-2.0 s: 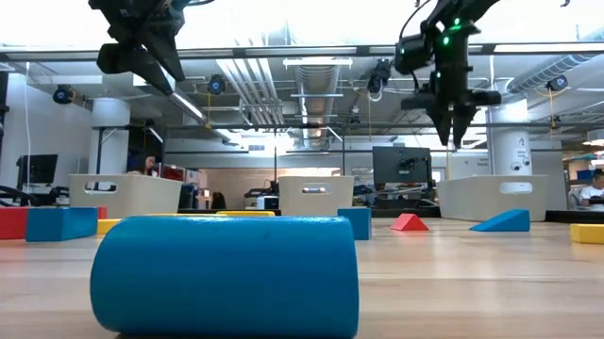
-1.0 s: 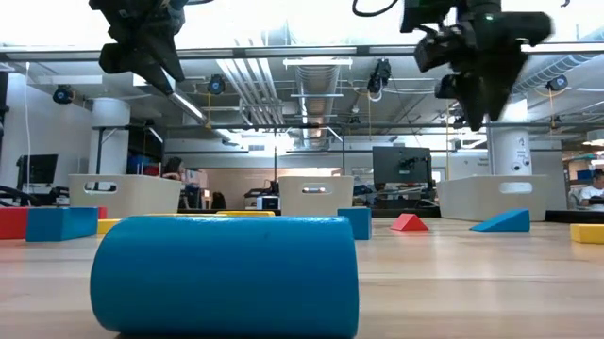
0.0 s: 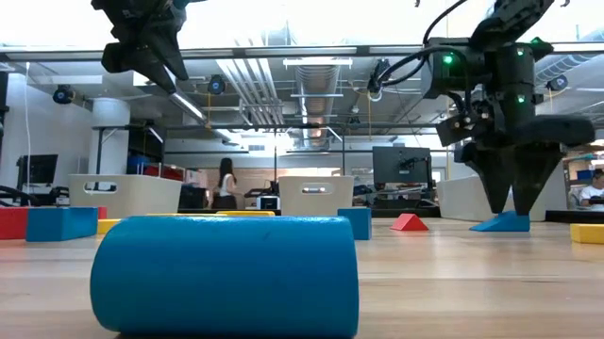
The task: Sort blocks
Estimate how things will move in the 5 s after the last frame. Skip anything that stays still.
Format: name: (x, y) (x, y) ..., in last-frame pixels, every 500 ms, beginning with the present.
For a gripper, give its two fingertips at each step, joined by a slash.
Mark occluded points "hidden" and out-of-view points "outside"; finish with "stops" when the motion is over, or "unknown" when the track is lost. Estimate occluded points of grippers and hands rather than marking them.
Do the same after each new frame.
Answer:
blue wedge block: (504, 221) (504, 221) (504, 221) (467, 156) (369, 26) hidden hidden hidden hidden (292, 64) (289, 128)
left gripper: (173, 92)/(185, 79) (177, 90)/(189, 78) (178, 89)/(191, 75) (226, 43)/(230, 24) (267, 0)/(267, 0) outside outside outside outside (287, 67)/(291, 60) (285, 128)/(291, 124)
right gripper: (496, 213)/(522, 217) (499, 221)/(520, 224) (507, 227)/(523, 232) (478, 155)/(490, 159) (374, 19)/(380, 15) (324, 0)/(327, 0) (306, 0)/(309, 0) (295, 0)/(299, 0) (311, 29)/(310, 15) (337, 75)/(329, 44) (348, 79)/(341, 62)

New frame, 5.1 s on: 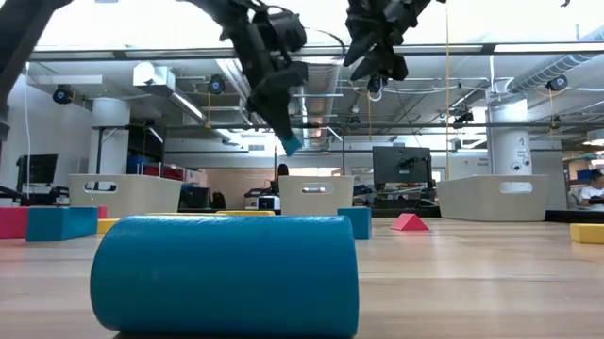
blue wedge block: (289, 141) (301, 151) (311, 158) hidden hidden hidden hidden hidden hidden hidden hidden
red triangular block: (409, 222) (409, 222) (409, 222) (409, 222) (409, 222) (409, 222) (409, 222) (409, 222) (409, 222) (405, 217) (374, 159)
left gripper: (284, 140)/(291, 137) (298, 151)/(304, 147) (306, 154)/(313, 150) (293, 128)/(300, 122) (274, 102)/(281, 93) (238, 72)/(244, 56) (222, 47)/(224, 26) (221, 46)/(223, 24) (225, 53)/(226, 32) stops
right gripper: (350, 80)/(343, 65) (363, 87)/(358, 78) (376, 93)/(370, 88) (387, 93)/(378, 85) (398, 93)/(387, 85) (399, 112)/(398, 111) (401, 160)/(411, 160) (407, 203)/(425, 203) (407, 226)/(421, 232) (403, 219)/(412, 224) (373, 158)/(376, 158)

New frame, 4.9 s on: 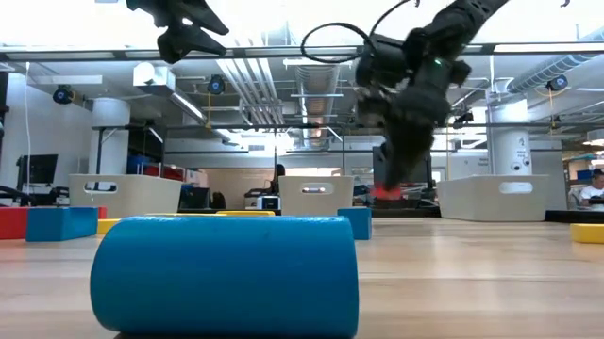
red triangular block: (388, 192) (318, 28) (311, 10) (308, 2) (308, 1) (308, 1) (307, 1) (306, 0) (244, 49) (163, 116) hidden
left gripper: (226, 53)/(227, 32) outside (288, 0)/(285, 0) (298, 0)/(295, 0) (309, 0)/(306, 0) (309, 1)/(306, 0) (311, 4)/(308, 0) (311, 2)/(308, 0) (243, 51)/(248, 47) (156, 119)/(170, 118) (130, 145)/(148, 145)
right gripper: (386, 189)/(391, 193) (319, 33)/(317, 16) (306, 17)/(310, 5) (301, 10)/(307, 0) (301, 9)/(308, 0) (301, 8)/(308, 0) (301, 8)/(308, 0) (299, 4)/(305, 0) (303, 49)/(309, 9) (299, 73)/(297, 36) (309, 88)/(303, 55)

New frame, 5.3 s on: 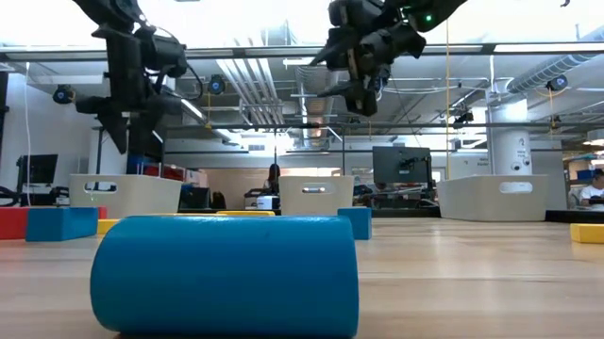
blue cube block: (354, 223) (354, 223) (354, 223) (354, 223) (356, 223) (355, 211) (339, 150) (329, 134) (327, 163) hidden hidden
left gripper: (123, 153)/(143, 153) (176, 121)/(193, 115) (186, 112)/(201, 100) (186, 110)/(201, 98) stops
right gripper: (317, 96)/(310, 65) (339, 100)/(335, 74) (363, 122)/(361, 102) (357, 200)/(363, 204) (357, 218)/(364, 223) (354, 220)/(361, 225) (334, 156)/(346, 162) (321, 137)/(335, 143) (317, 164)/(334, 172) (314, 156)/(334, 166) outside

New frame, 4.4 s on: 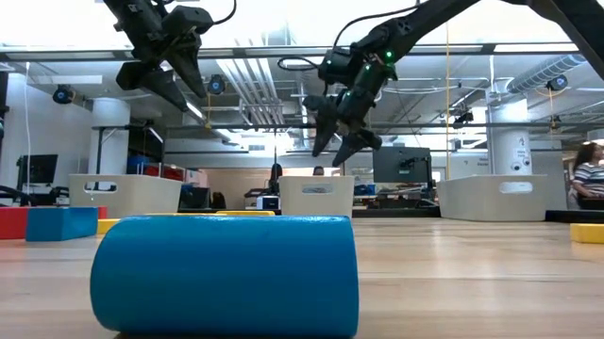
flat yellow block: (594, 234) (594, 234) (594, 234) (594, 234) (594, 234) (594, 234) (546, 211) (490, 184) (413, 141) (410, 136) (450, 154)
left gripper: (187, 110)/(204, 97) (186, 109)/(203, 95) (186, 109)/(202, 93) (185, 109)/(201, 92) (184, 111)/(200, 95) (187, 118)/(202, 104) (188, 121)/(203, 108) stops
right gripper: (314, 156)/(334, 166) outside outside outside (563, 159)/(594, 139) (584, 226)/(602, 224) (529, 209)/(543, 208) (462, 179)/(472, 177) (392, 131)/(402, 131) (397, 126)/(409, 127) (440, 148)/(452, 146)

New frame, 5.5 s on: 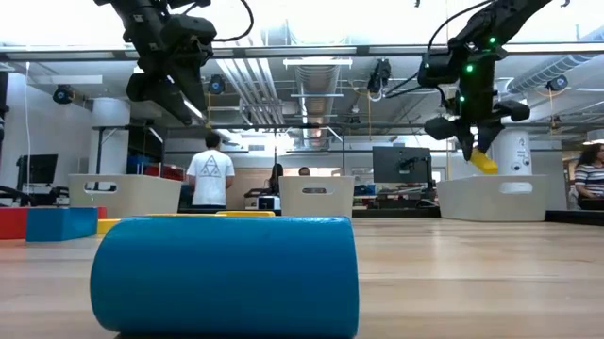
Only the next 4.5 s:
left gripper: (190, 125)/(205, 111) (190, 124)/(205, 110) (192, 123)/(207, 108) (203, 117)/(219, 97) (225, 114)/(245, 91) (273, 123)/(300, 100) (319, 148)/(359, 133) (319, 182)/(362, 172) (313, 200)/(358, 196) (309, 227)/(356, 227)
right gripper: (467, 159)/(481, 153) (470, 166)/(482, 162) (461, 155)/(464, 153) (439, 136)/(443, 137) (426, 107)/(431, 109) (425, 81)/(430, 84) (439, 63)/(444, 66) (450, 49)/(455, 52) (454, 48)/(460, 51) (456, 53)/(462, 56)

